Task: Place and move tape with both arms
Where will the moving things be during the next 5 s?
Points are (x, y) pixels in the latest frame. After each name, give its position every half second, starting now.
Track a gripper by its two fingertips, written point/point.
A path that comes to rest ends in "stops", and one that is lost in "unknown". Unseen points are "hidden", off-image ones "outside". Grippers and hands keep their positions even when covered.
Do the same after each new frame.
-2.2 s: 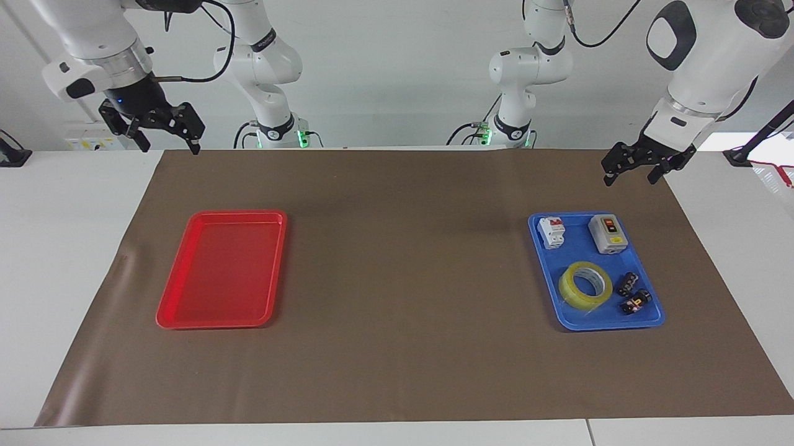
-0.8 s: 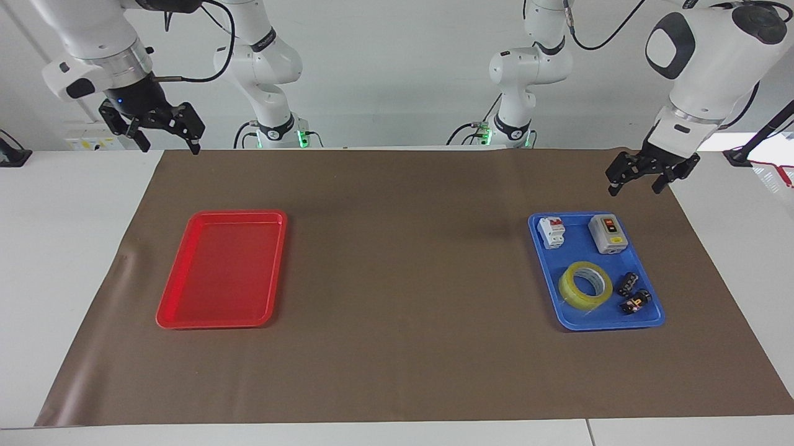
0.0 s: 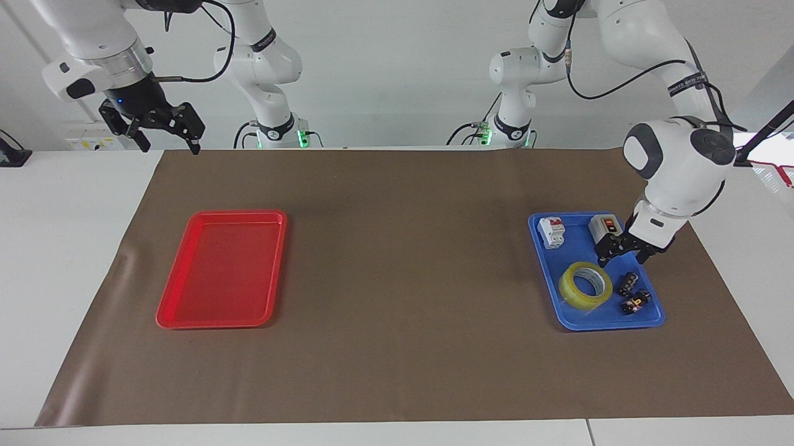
yellow tape roll: (586, 285) (586, 285) (586, 285) (586, 286) (591, 280) (580, 264) (510, 249) (403, 228) (356, 209) (347, 202) (345, 202)
robot's left gripper: (605, 267)/(641, 263) (596, 282)/(627, 277) (593, 285)/(623, 280) (599, 288)/(616, 285) (605, 285)/(613, 283) (612, 256)/(620, 254) (526, 249)/(533, 247) (419, 228)/(425, 226) (370, 208)/(377, 207) (362, 202)/(368, 201) (360, 201)/(366, 200)

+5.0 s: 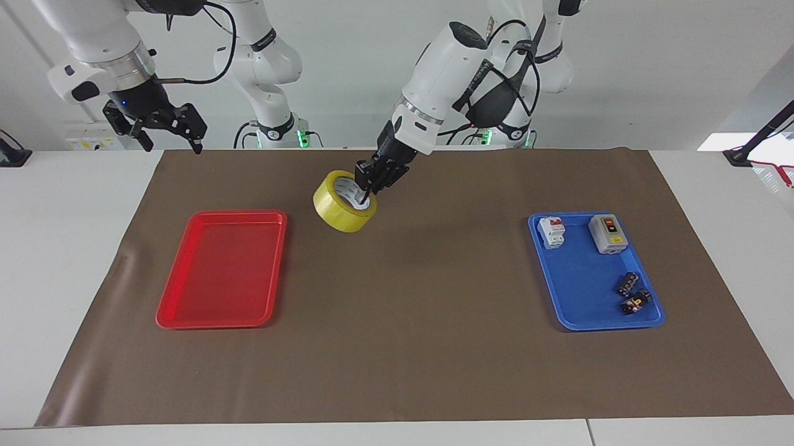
yellow tape roll: (345, 202) (345, 203) (345, 203) (345, 203) (364, 217) (392, 232) (405, 244) stops
robot's left gripper: (360, 201)/(366, 200) (360, 202)/(366, 201) (360, 203)/(366, 202) (360, 203)/(366, 202) (372, 214)/(379, 212) (407, 231)/(414, 229) (420, 242)/(427, 240) (414, 248)/(432, 243) (456, 233)/(489, 225) (531, 217)/(568, 212) (590, 195)/(629, 192)
robot's right gripper: (151, 147)/(197, 150) (151, 147)/(197, 150) (151, 147)/(197, 150) (163, 154)/(208, 153) (208, 173)/(245, 160) (225, 189)/(259, 174) (262, 207)/(299, 196) (258, 208)/(295, 197) (271, 210)/(310, 200) (337, 230)/(376, 225) (364, 239)/(401, 232)

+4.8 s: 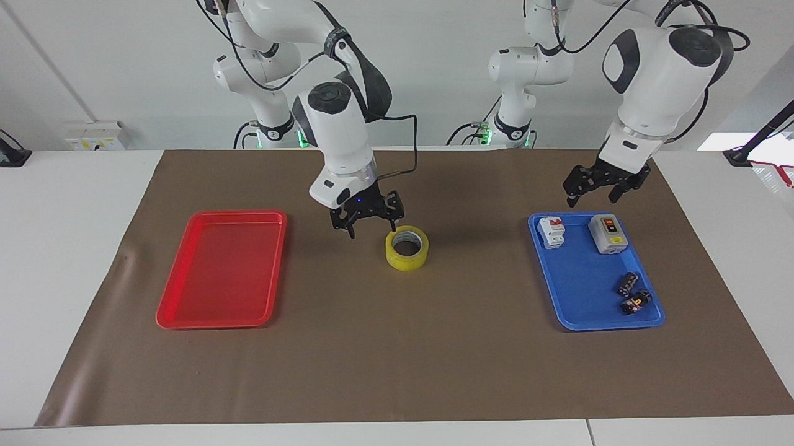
yellow tape roll: (407, 248) (407, 248) (407, 248) (407, 248) (404, 246) (333, 227) (256, 229) (220, 240) (223, 250) (226, 254) (231, 258)
robot's left gripper: (575, 203)/(614, 199) (599, 191)/(638, 187) (604, 191)/(644, 189) (602, 190)/(642, 188) (605, 186)/(645, 184) stops
robot's right gripper: (355, 236)/(393, 230) (374, 253)/(408, 245) (374, 256)/(406, 249) (380, 259)/(399, 255) (386, 256)/(393, 254) (316, 235)/(325, 234) (217, 239)/(226, 238) (194, 250)/(203, 248) (203, 261)/(212, 259) (206, 266)/(214, 264) (210, 268)/(224, 266)

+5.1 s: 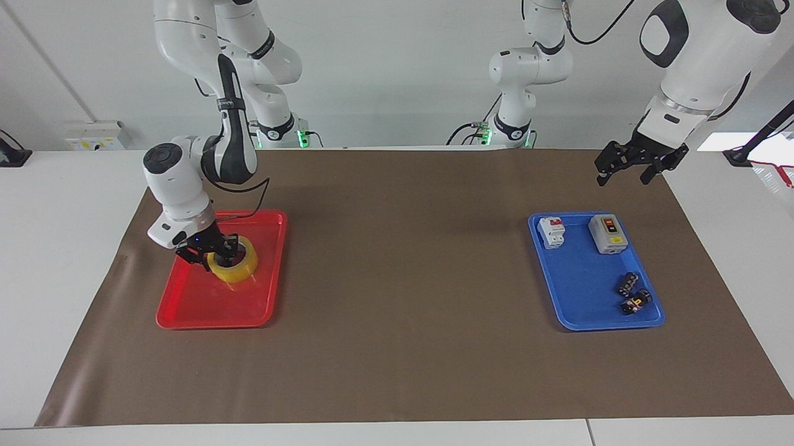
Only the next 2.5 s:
robot's right gripper: (209, 270)/(228, 266) (171, 255)/(213, 251) (152, 191)/(197, 194) (141, 141)/(187, 148) (144, 144)/(191, 151) (161, 145)/(209, 150)

